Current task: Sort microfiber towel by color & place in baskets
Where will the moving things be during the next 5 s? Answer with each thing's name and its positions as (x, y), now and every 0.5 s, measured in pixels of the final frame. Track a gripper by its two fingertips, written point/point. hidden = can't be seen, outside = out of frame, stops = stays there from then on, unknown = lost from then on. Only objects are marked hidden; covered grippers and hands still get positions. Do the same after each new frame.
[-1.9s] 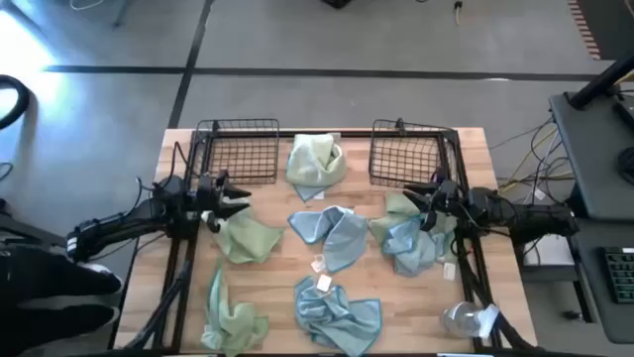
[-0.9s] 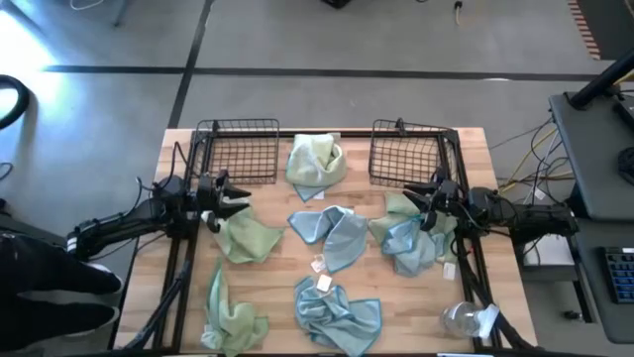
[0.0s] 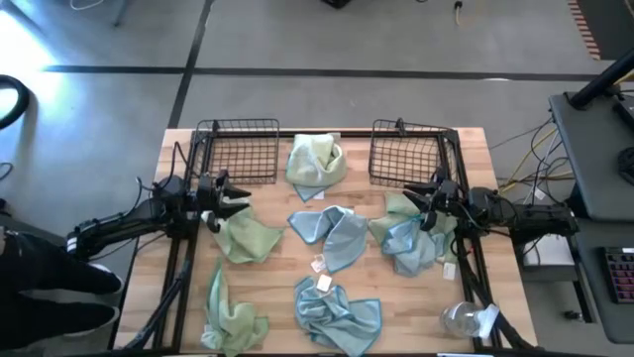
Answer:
robot's left gripper: (251, 195)/(250, 204) (251, 195)/(250, 204) (251, 195)/(250, 204) (251, 195)/(250, 204) (251, 195)/(250, 204) (251, 195)/(250, 204) (251, 193)/(249, 203) (245, 185)/(241, 192) (243, 179)/(238, 185) (250, 177)/(246, 182) (253, 169)/(251, 172)

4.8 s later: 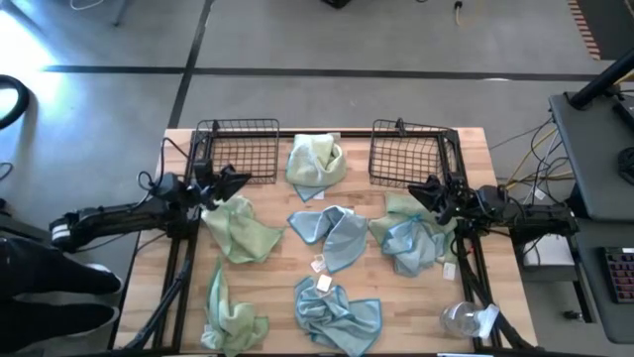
robot's left gripper: (253, 174)/(250, 178) (255, 169)/(253, 172) (256, 163)/(255, 163) (260, 163)/(261, 164) stops

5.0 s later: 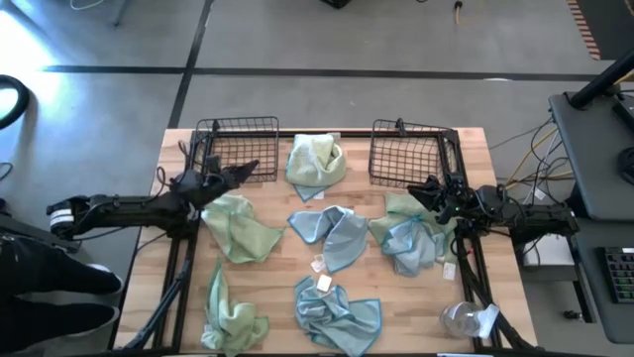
robot's left gripper: (260, 161)/(260, 161) (266, 163)/(263, 168) (269, 167)/(267, 178) (253, 159)/(250, 171) (257, 174)/(255, 185) (249, 190)/(248, 199) (248, 200)/(246, 209) (280, 193)/(277, 203) (323, 185)/(322, 193) (336, 204)/(335, 212) (343, 203)/(343, 210)
robot's right gripper: (406, 191)/(405, 189) (406, 190)/(405, 189) (406, 190)/(405, 189) (407, 185)/(406, 184) (408, 180)/(408, 178) (405, 191)/(407, 187) (406, 195)/(408, 190) (406, 196)/(408, 192) (421, 197)/(423, 193) stops

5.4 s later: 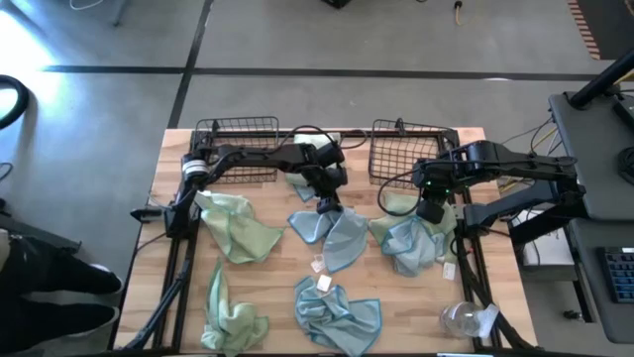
blue microfiber towel: (333, 235) (333, 235) (333, 234) (335, 211) (306, 189) (277, 167) (251, 152) (241, 162) stops
robot's left gripper: (340, 206)/(340, 210) (338, 209)/(338, 209) (339, 208)/(339, 208) (332, 187)/(332, 187) (300, 145)/(300, 145) (250, 116)/(250, 116) (214, 128)/(214, 128) (211, 141)/(211, 141) (217, 134)/(220, 136) (220, 127)/(227, 132) (261, 142)/(265, 148)
robot's right gripper: (423, 196)/(425, 192) (423, 196)/(425, 191) (423, 196)/(425, 191) (423, 196)/(425, 191) (422, 196)/(424, 191) (419, 196)/(421, 191) (414, 195)/(416, 191) stops

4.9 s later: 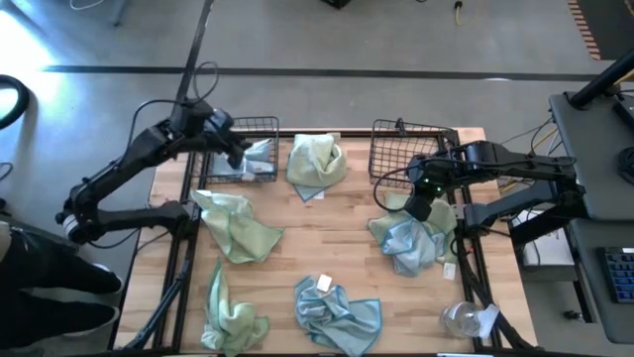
green microfiber towel: (316, 161) (316, 161) (316, 161) (316, 161) (316, 161) (316, 161) (316, 161) (317, 161) (317, 159) (328, 158) (355, 155)
robot's left gripper: (249, 139)/(254, 145) (286, 160)/(290, 166) (305, 153)/(307, 161) (307, 161)/(305, 169) (320, 154)/(318, 162) (312, 162)/(312, 170) (314, 161)/(317, 168) (320, 161)/(322, 165) (322, 162)/(322, 162) (334, 144)/(334, 144) (365, 126)/(365, 126)

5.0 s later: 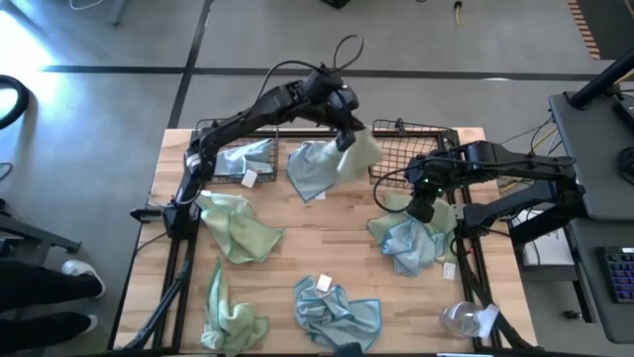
green microfiber towel: (355, 155) (381, 145) (387, 144) (390, 153) (392, 163) (390, 124) (393, 141) (395, 159) stops
robot's left gripper: (365, 126)/(365, 126) (383, 110)/(383, 110) (391, 104)/(391, 104) (393, 122)/(393, 122) (400, 117)/(400, 117) (401, 106)/(401, 106) (411, 128)/(411, 128) (412, 130)/(412, 132) (412, 133)/(411, 138) (378, 151)/(377, 155) (326, 149)/(326, 154)

